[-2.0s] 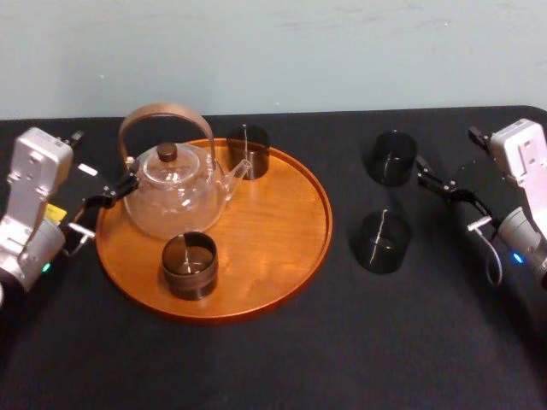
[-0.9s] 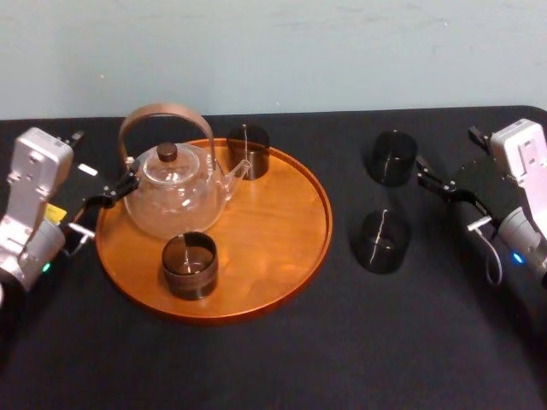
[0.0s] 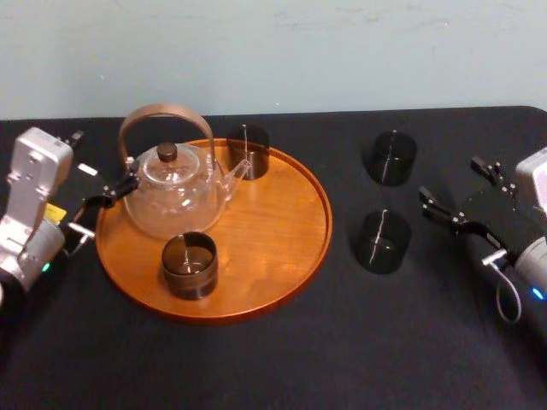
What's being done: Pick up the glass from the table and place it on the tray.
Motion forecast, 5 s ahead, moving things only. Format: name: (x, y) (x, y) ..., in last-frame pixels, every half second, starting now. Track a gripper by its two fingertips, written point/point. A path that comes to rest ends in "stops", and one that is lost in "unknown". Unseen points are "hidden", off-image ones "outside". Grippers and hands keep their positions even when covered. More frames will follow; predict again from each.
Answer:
smoky dark glass cup: (383, 242) (383, 242) (383, 242) (383, 242) (383, 242) (382, 242) (382, 242) (380, 241) (379, 240) (357, 229) (335, 219)
robot's right gripper: (425, 192)/(473, 166) (413, 226)/(460, 197) (392, 256)/(435, 225) (381, 268)/(422, 239) (377, 268)/(418, 240) (365, 263)/(404, 235) (357, 259)/(394, 232) (357, 259)/(394, 233) (356, 257)/(390, 232) (338, 237)/(372, 210) (316, 226)/(350, 196)

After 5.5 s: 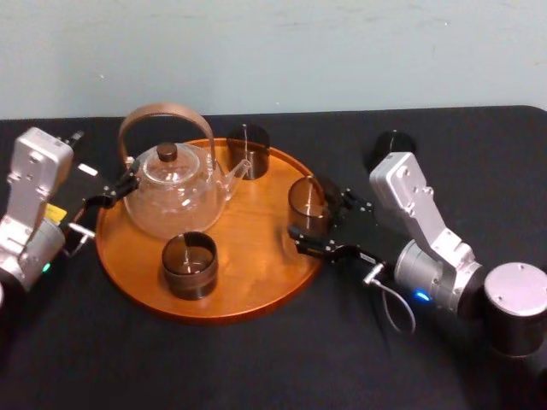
smoky dark glass cup: (313, 208) (288, 217) (267, 225) (262, 233) (257, 241) (255, 247) stops
robot's right gripper: (292, 230)/(325, 199) (267, 237)/(299, 204) (246, 248)/(277, 214) (239, 262)/(269, 228) (236, 269)/(265, 235) (235, 271)/(267, 234) (240, 275)/(272, 238) (266, 282)/(299, 246) (318, 272)/(354, 240) (352, 255)/(391, 228) (391, 222)/(432, 202)

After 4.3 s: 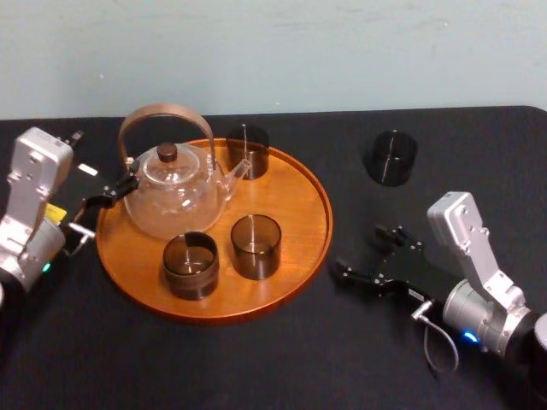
robot's right gripper: (341, 263)/(379, 234) (378, 235)/(418, 212) (402, 207)/(444, 189) (395, 193)/(436, 177) (390, 184)/(430, 169) (382, 179)/(421, 165) (377, 173)/(416, 158) (373, 167)/(412, 152) stops

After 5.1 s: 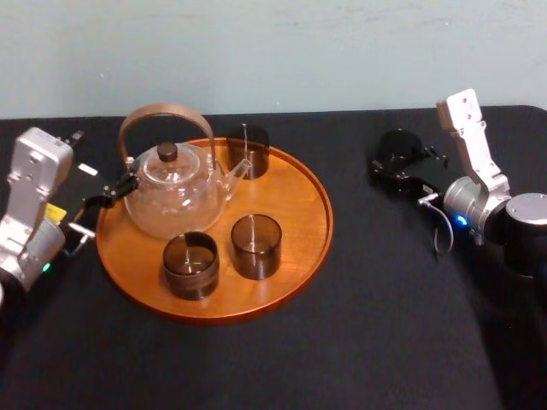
smoky dark glass cup: (397, 157) (395, 153) (385, 149) (377, 146) (368, 144) (356, 148) (343, 155) (334, 159) (328, 162) (316, 167) (305, 169)
robot's right gripper: (378, 168)/(413, 154) (374, 166)/(410, 150) (364, 162)/(400, 143) (359, 158)/(396, 138) (349, 160)/(385, 138) (335, 165)/(371, 141) (322, 173)/(357, 147) (314, 178)/(348, 153) (310, 181)/(344, 156) (296, 185)/(329, 159) (287, 186)/(319, 160)

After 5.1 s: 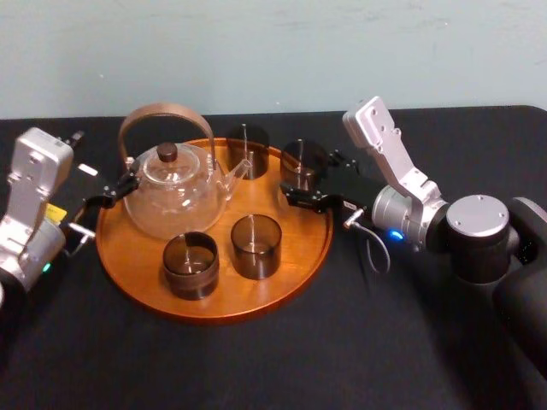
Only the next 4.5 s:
smoky dark glass cup: (303, 169) (291, 174) (288, 180) (286, 184) (285, 186) (285, 189) stops
robot's right gripper: (285, 187)/(317, 160) (273, 192)/(304, 165) (269, 198)/(300, 172) (269, 202)/(299, 176) (269, 202)/(300, 175) (268, 203)/(302, 174) (275, 206)/(309, 179) (293, 222)/(327, 194) (328, 213)/(364, 187) (374, 185)/(415, 163)

